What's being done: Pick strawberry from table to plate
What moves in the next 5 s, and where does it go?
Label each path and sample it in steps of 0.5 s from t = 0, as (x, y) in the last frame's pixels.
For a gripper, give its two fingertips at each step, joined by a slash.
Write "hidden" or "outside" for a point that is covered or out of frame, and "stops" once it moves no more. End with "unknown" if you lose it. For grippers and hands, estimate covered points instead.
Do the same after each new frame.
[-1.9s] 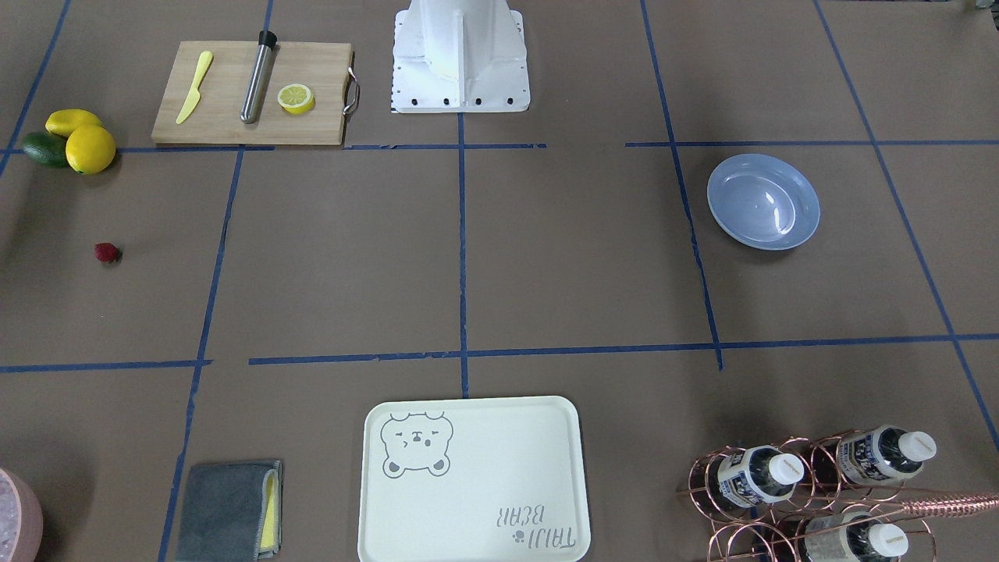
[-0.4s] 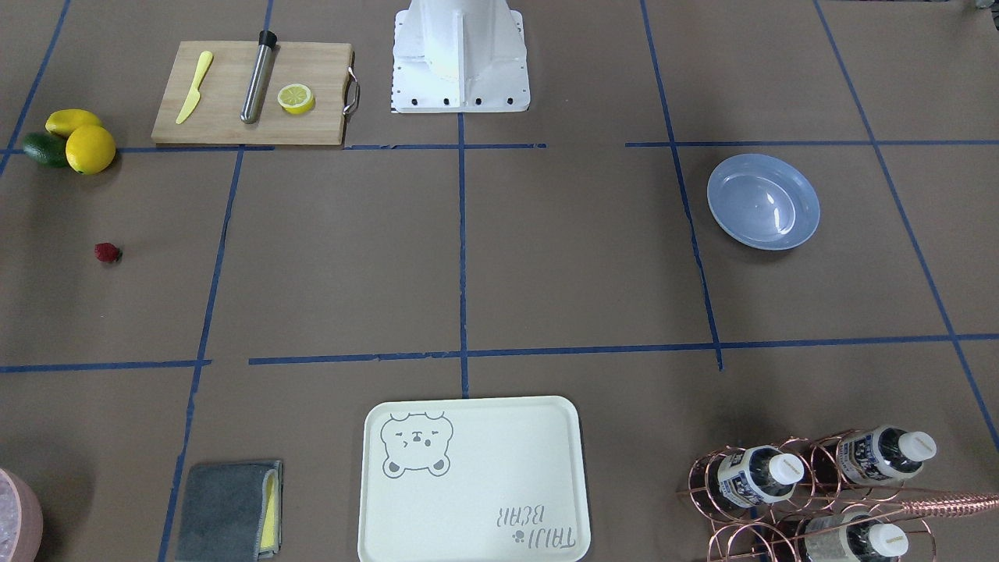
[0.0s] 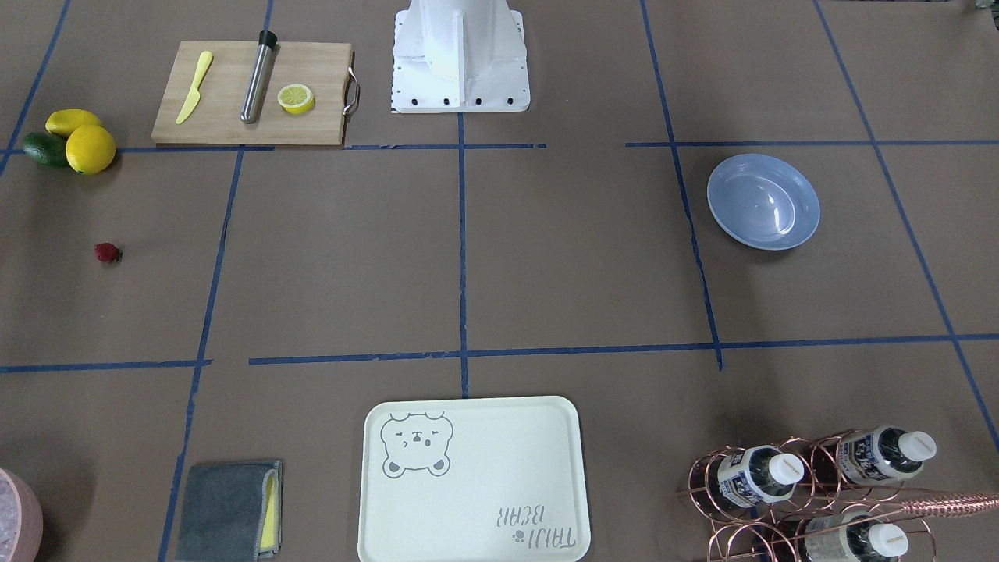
blue plate: (763, 201) (763, 201) (763, 201) (763, 201) (751, 199) (740, 197) (648, 221) (544, 244) (494, 238) (455, 234) (457, 234)
robot's left gripper: outside (951, 249)/(896, 217) (874, 234)/(827, 209) (840, 224)/(813, 212) (817, 217)/(798, 209) (797, 212)/(795, 212) (734, 235)/(732, 234) (569, 247)/(567, 247) (509, 235)/(507, 235) (511, 237)/(509, 237) (526, 241)/(505, 239)

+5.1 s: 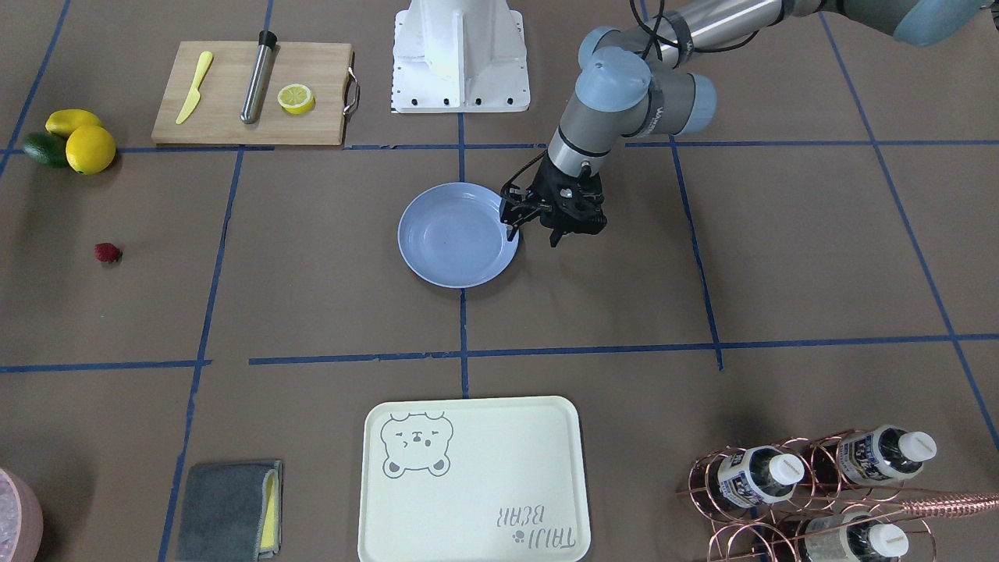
red strawberry: (108, 253) (108, 253) (108, 253) (108, 253) (108, 253) (108, 253) (108, 253) (108, 253) (108, 253) (202, 244) (320, 234)
robot's left gripper: (545, 245)/(509, 240) (735, 277)/(672, 259) outside/(984, 257) outside outside stops
robot's right gripper: outside outside outside outside (30, 204)/outside (105, 247)/(42, 261) (123, 254)/(63, 267) (133, 250)/(79, 264) (118, 256)/(97, 261) (159, 242)/(140, 247) (312, 230)/(292, 233)

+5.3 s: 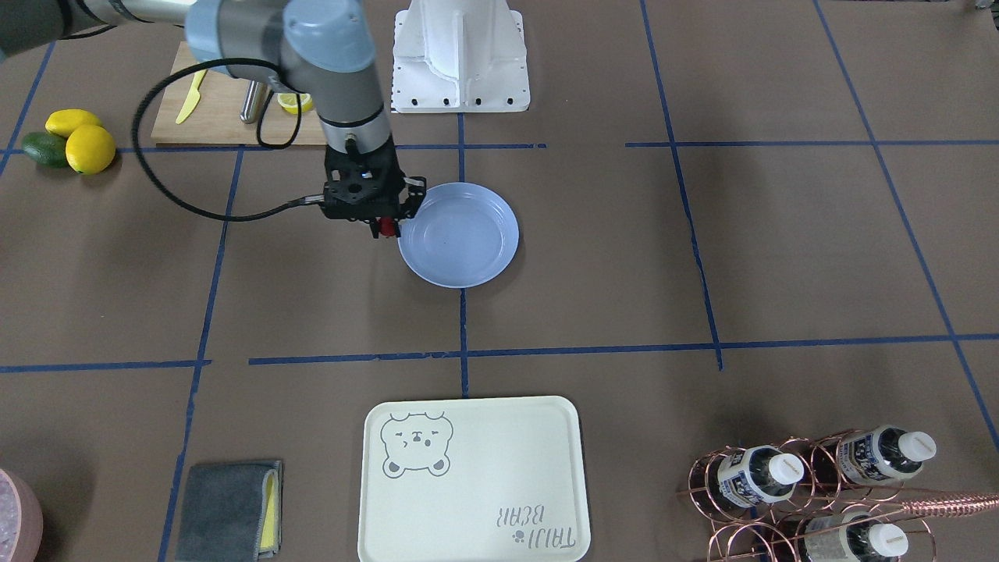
red strawberry: (386, 228) (432, 231) (456, 234) stops
robot's right gripper: (397, 235)/(379, 236) (455, 244)/(438, 242) (462, 243)/(445, 241) (468, 253)/(452, 251) (485, 240)/(442, 237) (447, 237)/(387, 237) (233, 294)/(156, 305) outside outside outside outside

